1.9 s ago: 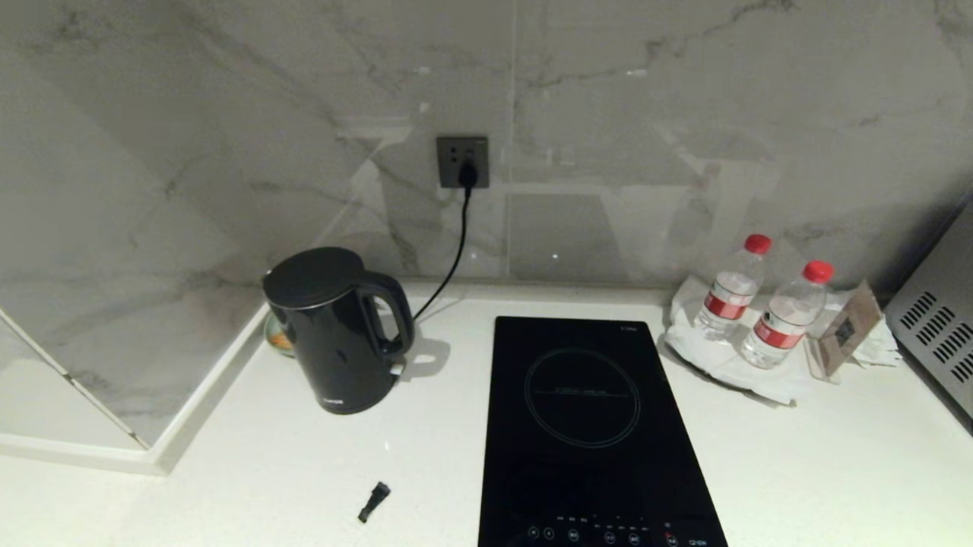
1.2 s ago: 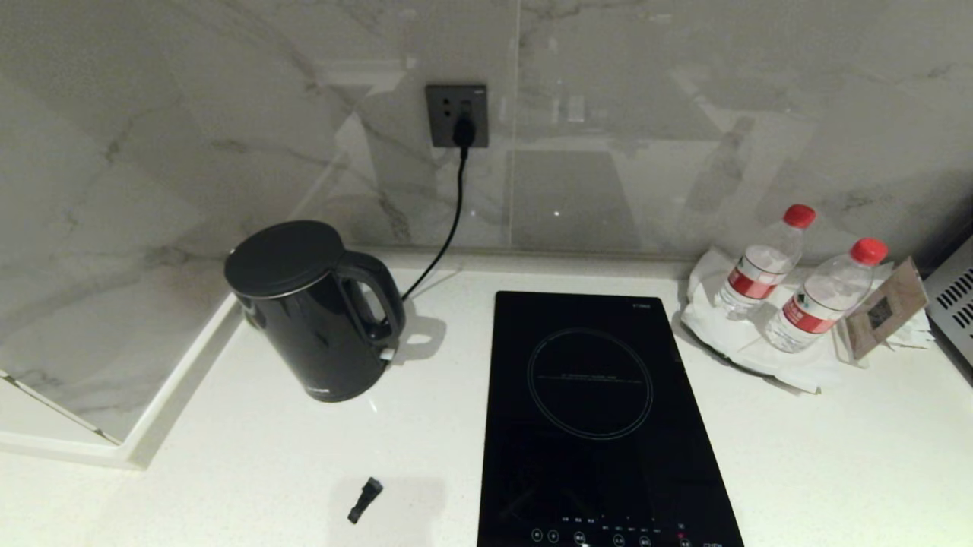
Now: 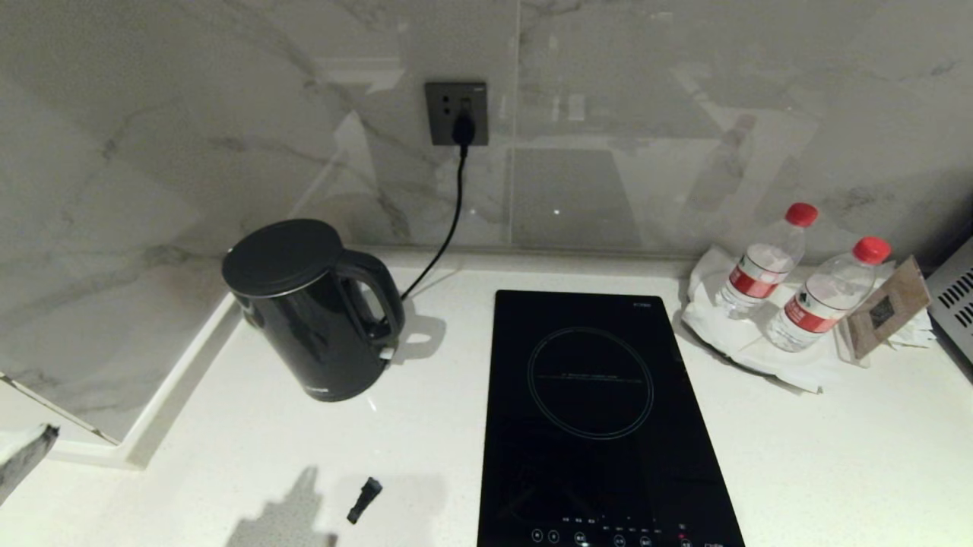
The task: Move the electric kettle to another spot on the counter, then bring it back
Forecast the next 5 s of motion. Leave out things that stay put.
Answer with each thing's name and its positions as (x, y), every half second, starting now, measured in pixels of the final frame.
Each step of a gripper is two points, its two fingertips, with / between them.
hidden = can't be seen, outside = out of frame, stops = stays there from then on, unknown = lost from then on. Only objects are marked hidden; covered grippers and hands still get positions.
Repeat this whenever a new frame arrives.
robot's left gripper: (37, 414)/(41, 415) (256, 322)/(258, 322) (356, 369)/(358, 370) (415, 376)/(417, 377) (447, 381)/(449, 382) (447, 361)/(449, 361) (434, 359)/(453, 362) (413, 346)/(462, 352) (393, 343)/(452, 348) stops

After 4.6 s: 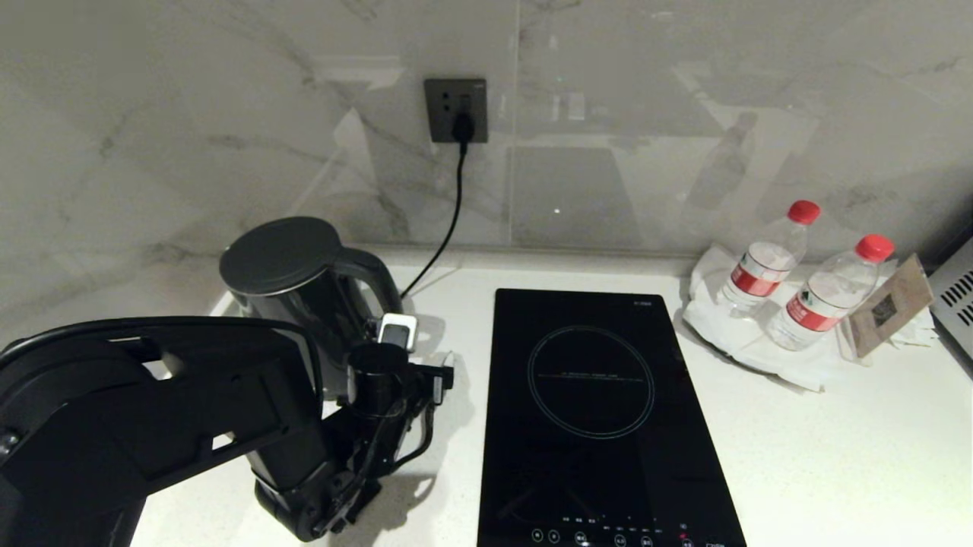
robot's left gripper: (391, 342)/(453, 347) (391, 341)/(456, 346) (396, 350)/(465, 358) (393, 363)/(461, 372) (397, 374)/(463, 383) (399, 366)/(464, 373) (399, 358)/(462, 365) (396, 357)/(460, 364) (396, 353)/(460, 360) (396, 351)/(460, 358) (393, 373)/(458, 382)

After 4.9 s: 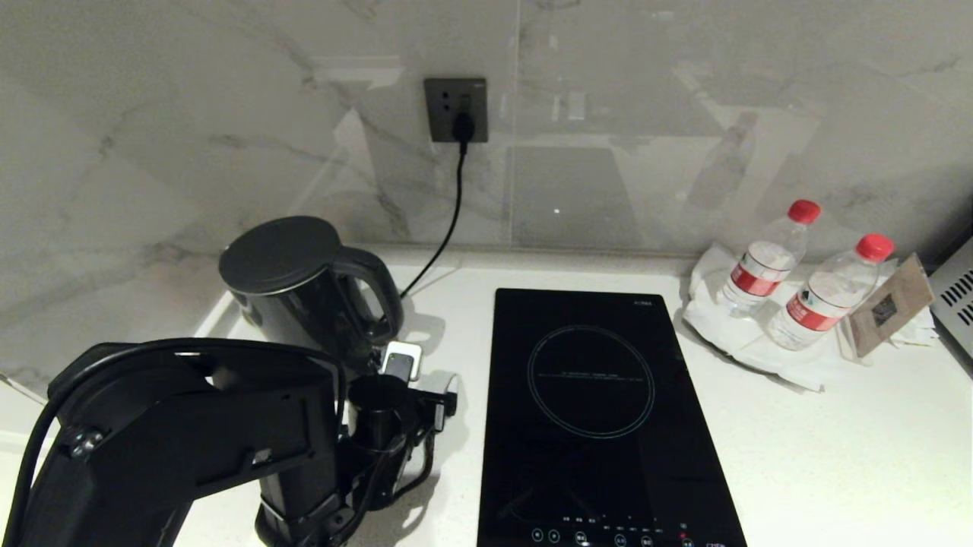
robot's left gripper: (394, 362)/(458, 370) (388, 381)/(455, 392) (373, 362)/(447, 371) (371, 322)/(450, 330) (371, 287)/(448, 292) (358, 269)/(432, 270) (357, 269)/(432, 270) (372, 272)/(449, 275) (375, 261)/(451, 264) (373, 256)/(449, 257) (371, 251)/(448, 252)

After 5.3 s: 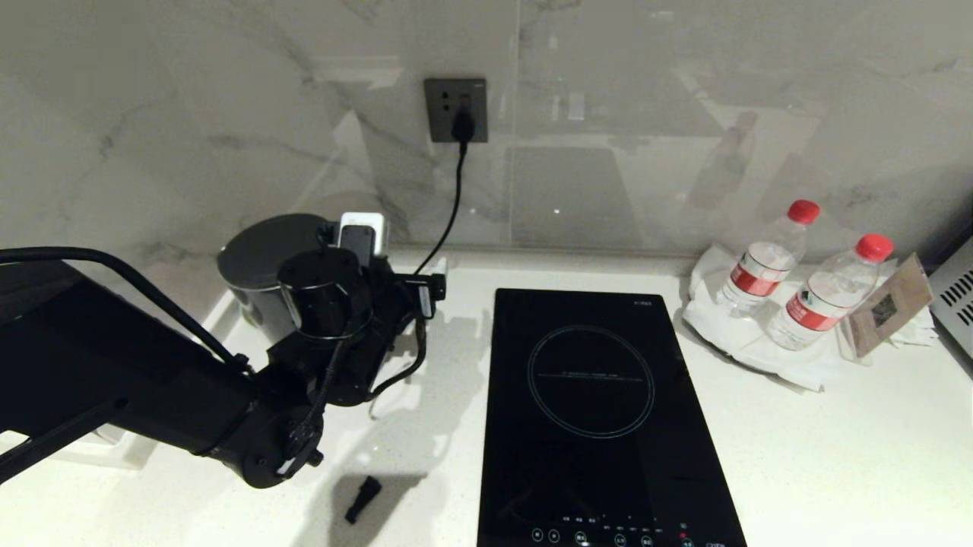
black electric kettle: (310, 305) (318, 301) (325, 296) (319, 285) (310, 274) (302, 270) (285, 278) (249, 312) (216, 348) (200, 368) (196, 373)
robot's left gripper: (372, 250)/(446, 251) (394, 251)/(423, 252) (392, 248)/(408, 248) (382, 227)/(397, 227) (371, 213)/(386, 212) (366, 207)/(382, 206) (349, 207)/(366, 206) (315, 239)/(333, 239) (268, 282)/(288, 282) (240, 303)/(261, 303) (242, 301)/(263, 301)

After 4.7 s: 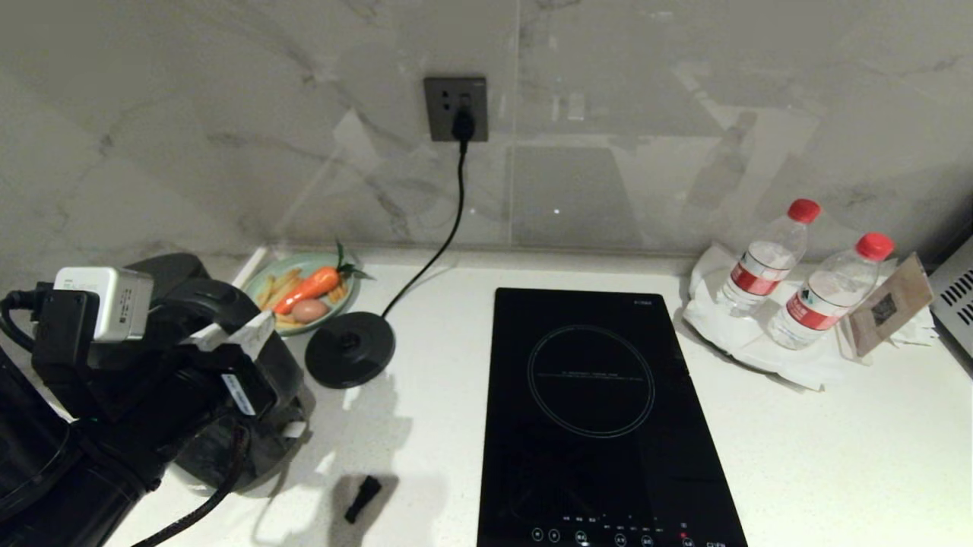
black electric kettle: (196, 372) (196, 373) (195, 374) (195, 375) (193, 381) (180, 397) (176, 398) (172, 398) (169, 398) (169, 393) (169, 388)
robot's left gripper: (242, 304)/(263, 303) (242, 301)/(263, 300) (242, 299)/(263, 299) (243, 298)/(264, 298) (243, 302)/(264, 302) (232, 318)/(253, 317) (219, 316)/(240, 315) (218, 315)/(240, 314) (219, 312)/(240, 311) (214, 303)/(236, 302) (212, 300)/(233, 299)

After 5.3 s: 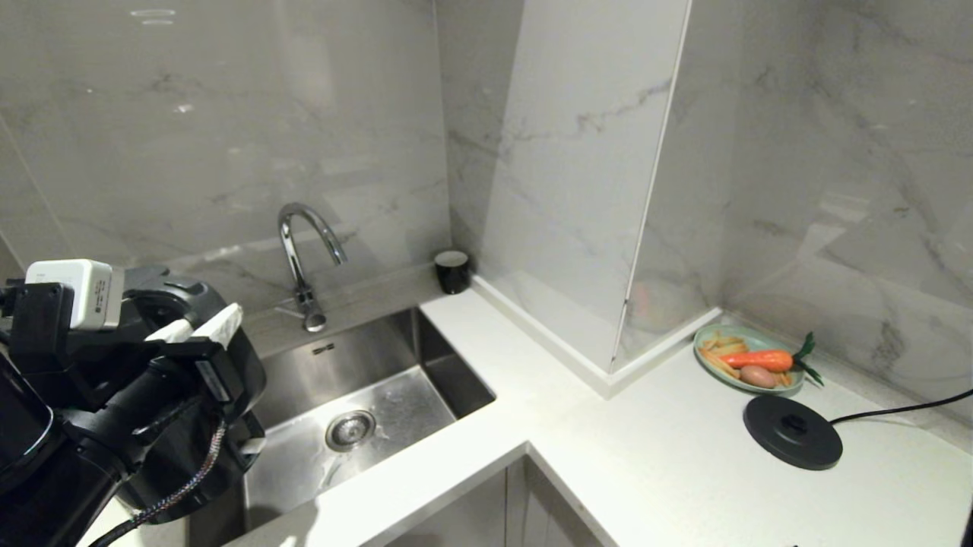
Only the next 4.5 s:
black electric kettle: (161, 391) (163, 387) (167, 377) (156, 401) (140, 425) (125, 433) (114, 435) (105, 436) stops
robot's left gripper: (211, 300)/(233, 299) (204, 302)/(225, 300) (199, 300)/(218, 296) (198, 327)/(215, 324) (184, 350)/(200, 347) (168, 364)/(184, 360) (164, 385)/(181, 381) (165, 389)/(182, 385) (151, 394)/(200, 382) (151, 403)/(219, 387)

